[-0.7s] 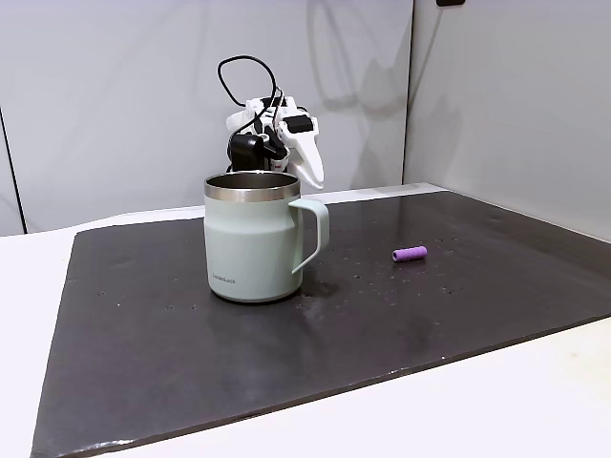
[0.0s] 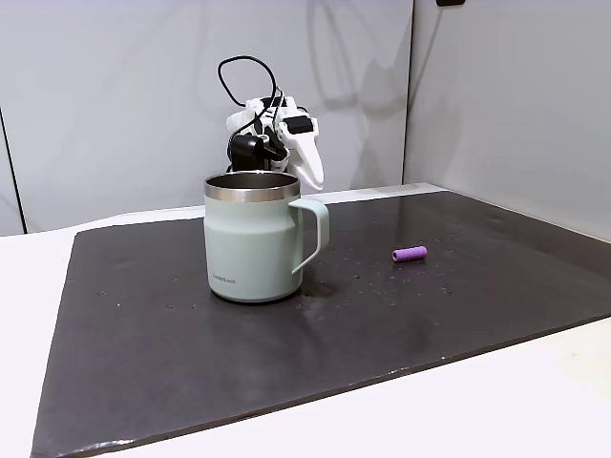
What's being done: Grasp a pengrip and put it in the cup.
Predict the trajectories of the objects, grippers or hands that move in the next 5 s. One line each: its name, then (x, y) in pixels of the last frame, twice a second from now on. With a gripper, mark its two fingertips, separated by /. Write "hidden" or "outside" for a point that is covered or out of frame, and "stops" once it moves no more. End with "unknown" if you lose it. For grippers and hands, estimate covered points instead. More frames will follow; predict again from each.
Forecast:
purple pen grip: (410, 254) (410, 254) (410, 254) (410, 254) (410, 254) (410, 254) (410, 254) (408, 253) (412, 237) (393, 178) (355, 97)
white robot gripper: (321, 180)/(320, 188) (351, 147)/(340, 160) (381, 114)/(361, 132) (406, 130)/(379, 143) (414, 188)/(385, 187) (420, 232)/(390, 224) (424, 265)/(394, 252) (417, 262)/(400, 255) (417, 242)/(408, 238) (398, 181)/(388, 179) (360, 97)/(349, 98)

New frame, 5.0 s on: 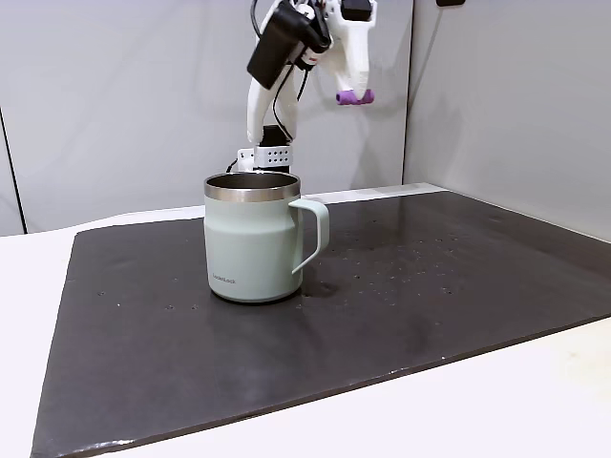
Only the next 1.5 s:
white robot gripper: (360, 97)/(349, 98) (338, 82)/(321, 101) (315, 67)/(293, 103) (293, 52)/(265, 105)

